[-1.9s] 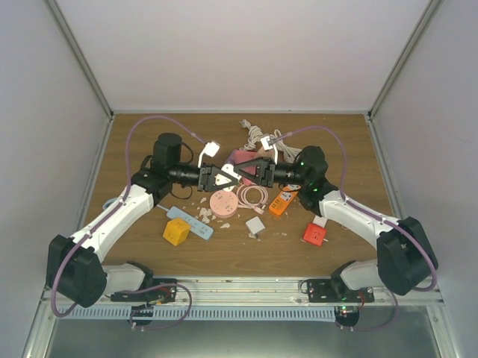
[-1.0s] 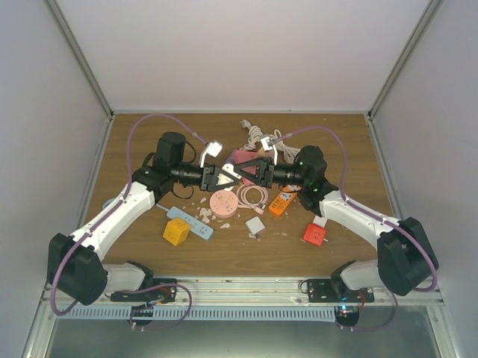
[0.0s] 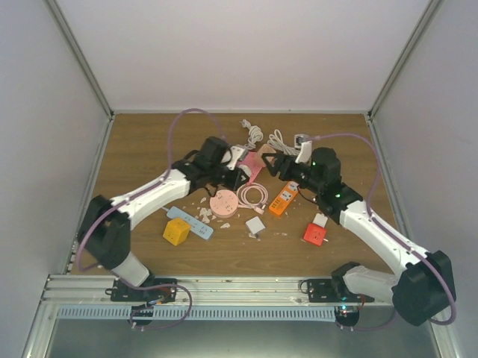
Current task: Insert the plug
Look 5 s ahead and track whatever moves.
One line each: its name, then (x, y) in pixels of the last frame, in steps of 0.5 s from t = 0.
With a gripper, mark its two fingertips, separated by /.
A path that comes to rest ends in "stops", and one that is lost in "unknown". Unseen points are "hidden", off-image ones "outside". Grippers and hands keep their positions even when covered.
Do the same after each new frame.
robot's left gripper: (245, 178)/(248, 180) (254, 171)/(257, 174) (252, 170)/(255, 173) (251, 168)/(254, 171) (250, 169)/(253, 172) (249, 170)/(253, 172) (247, 169)/(250, 172) (246, 170)/(250, 173) (246, 171)/(249, 173) (246, 163)/(255, 169) (247, 168)/(251, 171)
robot's right gripper: (263, 156)/(275, 157) (292, 174)/(307, 181) (294, 177)/(308, 184) (293, 178)/(307, 185) stops

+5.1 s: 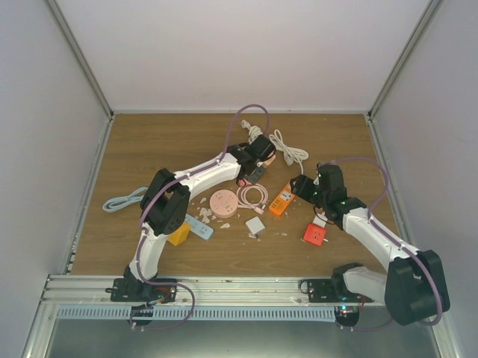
pink cube adapter: hidden hidden hidden (326, 201) (326, 201) (326, 201) (326, 200) (325, 197) (298, 176) (259, 153) (241, 149)
robot's left gripper: (247, 168)/(251, 171) (246, 169)/(250, 172) (242, 165)/(253, 174) (226, 146)/(246, 156) (201, 150)/(226, 166) (206, 155)/(229, 172) (208, 155)/(230, 171) (210, 156)/(231, 172) (216, 159)/(236, 173) (223, 156)/(239, 157) (224, 147)/(241, 150)
robot's right gripper: (291, 181)/(306, 189) (291, 181)/(306, 189) (291, 181)/(305, 189) (295, 169)/(312, 176) (312, 168)/(339, 179) (317, 189)/(340, 199) (319, 194)/(338, 201) (319, 194)/(336, 199) (299, 170)/(316, 173) (254, 158)/(267, 151) (238, 158)/(251, 147)

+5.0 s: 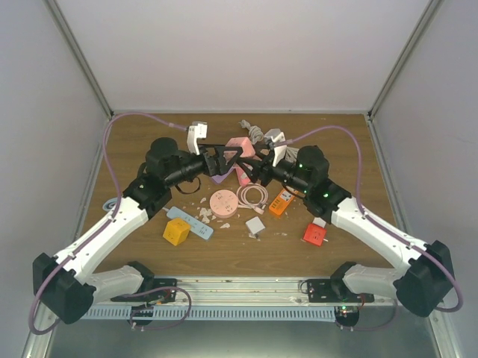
pink cube adapter: (240, 148) (241, 153) (238, 154) (241, 165) (245, 178) (252, 177) (262, 171) (288, 176) (296, 180) stops
robot's left gripper: (224, 147)/(241, 150) (229, 157)/(241, 158) (229, 154)/(241, 160) (232, 160)/(240, 177) (240, 172)/(243, 193) (242, 173)/(243, 195) (206, 143)/(227, 167) (184, 148)/(211, 164) (184, 148)/(211, 163) (179, 147)/(207, 160) (178, 147)/(206, 160)
robot's right gripper: (237, 159)/(250, 147) (235, 164)/(249, 152) (237, 170)/(258, 154) (250, 149)/(271, 146) (242, 175)/(260, 177) (243, 180)/(250, 184) (260, 168)/(272, 172) (286, 170)/(303, 176) (291, 174)/(309, 180) (292, 175)/(308, 183) (292, 176)/(307, 185)

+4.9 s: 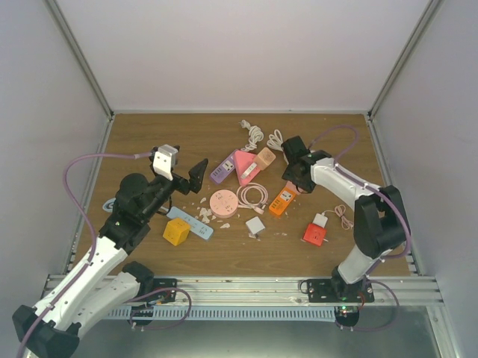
pink cube adapter: (297, 183) (296, 184) hidden hidden hidden (300, 168) hidden (302, 167) (304, 165) stops
orange power strip: (285, 197) (285, 197) (288, 194) (290, 192) (292, 188) (296, 183) (297, 183) (297, 182) (299, 180) stops
robot's right gripper: (292, 176)/(307, 184) (292, 177)/(307, 186) (293, 176)/(307, 186) (295, 176)/(309, 185) (295, 165)/(310, 170) (293, 169)/(313, 174) (294, 169)/(313, 174) (296, 163)/(314, 168) (298, 161)/(314, 166) (299, 150)/(322, 157) (262, 180)/(286, 178)

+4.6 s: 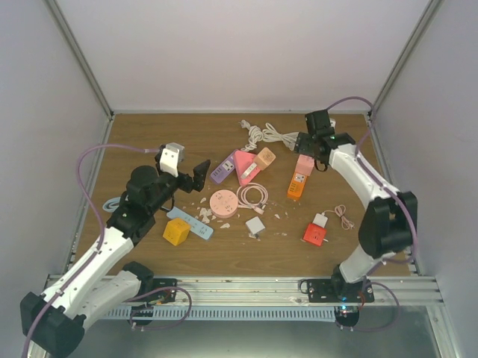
white square charger: (255, 225) (255, 225) (255, 225) hidden (238, 195) (232, 193) (222, 195) (223, 196) (217, 196) (210, 193) (213, 193)
robot's left gripper: (181, 151)/(208, 161) (184, 152)/(210, 163) (184, 150)/(210, 161) (184, 151)/(210, 162) (190, 154)/(214, 164) (208, 169)/(223, 176) (215, 189)/(225, 188) (215, 198)/(223, 196) (213, 200)/(219, 198) (200, 195)/(207, 190) (208, 197)/(215, 191)
robot's right gripper: (301, 145)/(325, 152) (251, 191)/(274, 187) (245, 227)/(263, 218) (248, 231)/(262, 224) (240, 212)/(253, 205) (229, 204)/(234, 189) (222, 205)/(221, 188) (220, 205)/(221, 189) (216, 211)/(220, 186) (237, 187)/(259, 175) (271, 178)/(298, 182)

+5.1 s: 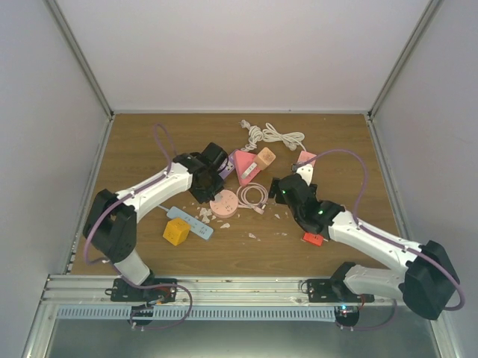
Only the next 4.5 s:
robot's left gripper: (210, 197)/(217, 191) (213, 194)/(220, 188) (213, 193)/(220, 187) (214, 194)/(220, 188) (215, 195)/(221, 190) (213, 194)/(219, 189) (216, 194)/(222, 189) (218, 195)/(225, 190) (213, 192)/(236, 177) (200, 171)/(226, 168)
robot's right gripper: (274, 179)/(301, 183) (276, 182)/(303, 187) (276, 183)/(303, 188) (276, 183)/(303, 188) (276, 184)/(303, 189) (277, 184)/(304, 189) (277, 184)/(304, 189) (279, 185)/(306, 190) (281, 184)/(309, 190) (290, 197)/(317, 206)

